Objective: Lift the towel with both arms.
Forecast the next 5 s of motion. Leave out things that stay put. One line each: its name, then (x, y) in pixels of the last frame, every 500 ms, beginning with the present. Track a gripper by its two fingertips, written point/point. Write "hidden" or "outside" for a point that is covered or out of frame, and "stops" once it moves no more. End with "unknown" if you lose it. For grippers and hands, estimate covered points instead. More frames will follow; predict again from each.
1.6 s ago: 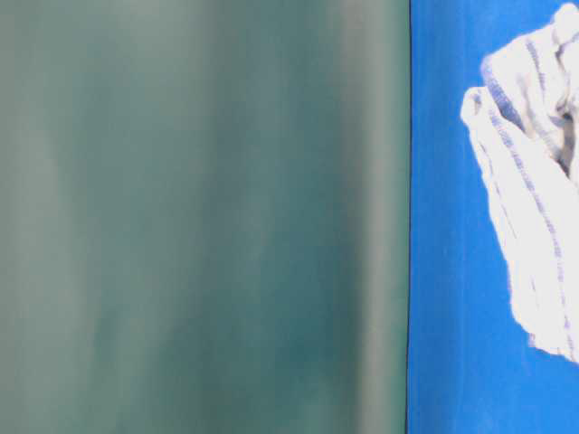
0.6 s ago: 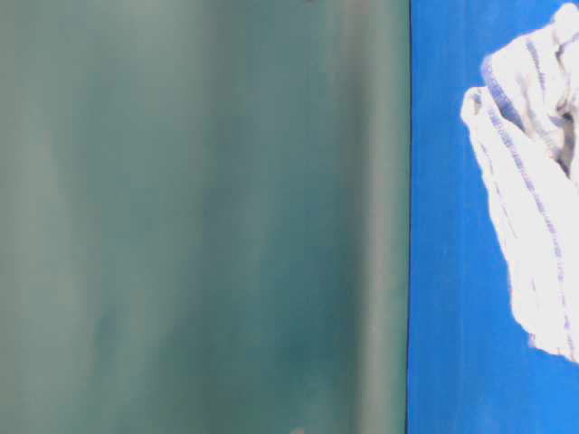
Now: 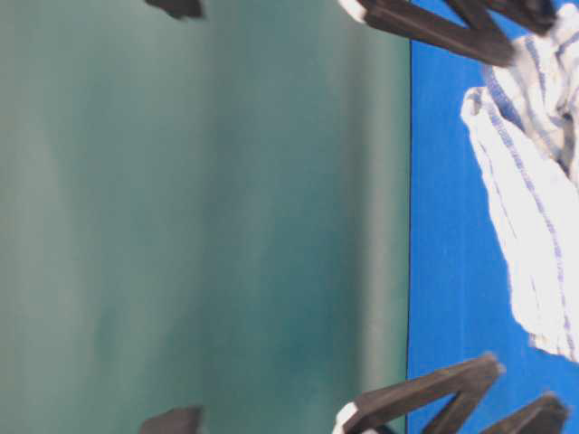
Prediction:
white and blue striped towel: (547, 194) (547, 196) (538, 198) (462, 197) (294, 181) (229, 185) (214, 188) (463, 333) (565, 325) stops
left gripper: (499, 363)/(561, 402) (540, 357)/(571, 378) (549, 354)/(555, 359) (399, 361)/(404, 367) (150, 375)/(156, 381) (95, 373)/(104, 379) (79, 380)/(88, 387) (65, 367)/(77, 375) (140, 365)/(153, 387) (372, 374)/(391, 413) (556, 382)/(577, 413)
right gripper: (510, 58)/(552, 25) (549, 74)/(567, 56) (562, 89)/(563, 81) (425, 90)/(433, 82) (129, 68)/(147, 57) (42, 72)/(62, 61) (23, 72)/(43, 61) (50, 99)/(65, 89) (123, 106)/(136, 89) (332, 111)/(358, 81) (527, 120)/(559, 90)

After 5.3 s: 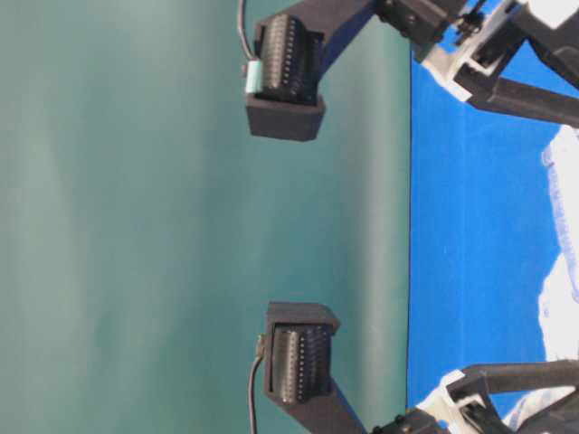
white and blue striped towel: (565, 325) (569, 316) (549, 262) (395, 243) (189, 267) (176, 265) (287, 257) (483, 229) (554, 217) stops
left gripper: (577, 373)/(577, 407) (577, 368)/(577, 383) (540, 378)/(544, 386) (334, 374)/(341, 384) (69, 352)/(76, 364) (30, 334)/(39, 347) (46, 322)/(57, 334) (61, 330)/(72, 342) (251, 370)/(260, 405) (506, 408)/(513, 432) (577, 410)/(577, 432)
right gripper: (577, 125)/(577, 90) (577, 127)/(577, 112) (537, 126)/(542, 118) (321, 114)/(331, 105) (44, 96)/(54, 89) (1, 90)/(7, 80) (5, 95)/(17, 85) (12, 99)/(26, 89) (203, 86)/(220, 58) (448, 63)/(491, 32) (561, 65)/(575, 35)

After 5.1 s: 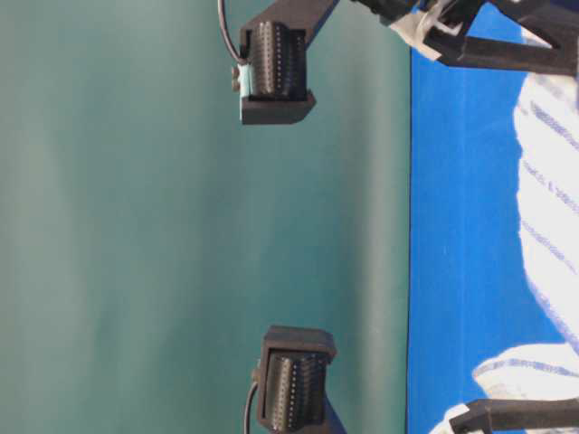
white and blue striped towel: (554, 217) (555, 221) (486, 212) (370, 208) (306, 207) (302, 205) (299, 204) (335, 118) (380, 50) (545, 146) (554, 149)
left gripper: (577, 407)/(577, 432) (577, 414)/(577, 422) (421, 420)/(424, 429) (222, 417)/(228, 426) (114, 407)/(122, 418) (91, 399)/(100, 411) (69, 390)/(79, 405) (95, 392)/(104, 407) (177, 396)/(187, 410) (423, 366)/(438, 409) (566, 353)/(577, 383)
right gripper: (577, 69)/(577, 38) (577, 62)/(577, 54) (425, 58)/(431, 49) (205, 62)/(215, 54) (75, 65)/(86, 59) (45, 64)/(56, 57) (15, 63)/(26, 55) (41, 69)/(38, 46) (108, 72)/(98, 42) (395, 87)/(414, 57) (559, 85)/(577, 61)

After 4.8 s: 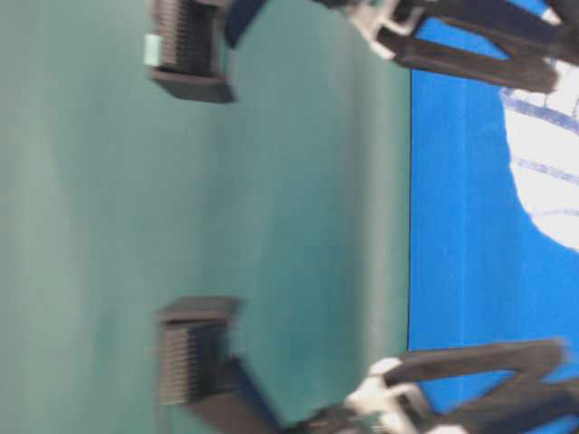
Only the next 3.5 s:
white and blue striped towel: (554, 149) (554, 149) (539, 153) (467, 168) (232, 167) (73, 167) (315, 152) (511, 140)
left gripper: (563, 351)/(577, 387) (572, 356)/(577, 377) (560, 362)/(561, 371) (470, 371)/(475, 383) (211, 399)/(217, 410) (64, 378)/(72, 391) (49, 367)/(58, 381) (37, 359)/(48, 373)
right gripper: (554, 85)/(577, 56) (568, 84)/(577, 67) (552, 82)/(554, 74) (425, 79)/(431, 67) (177, 71)/(186, 58) (1, 89)/(4, 79) (4, 99)/(13, 88) (7, 108)/(22, 94)

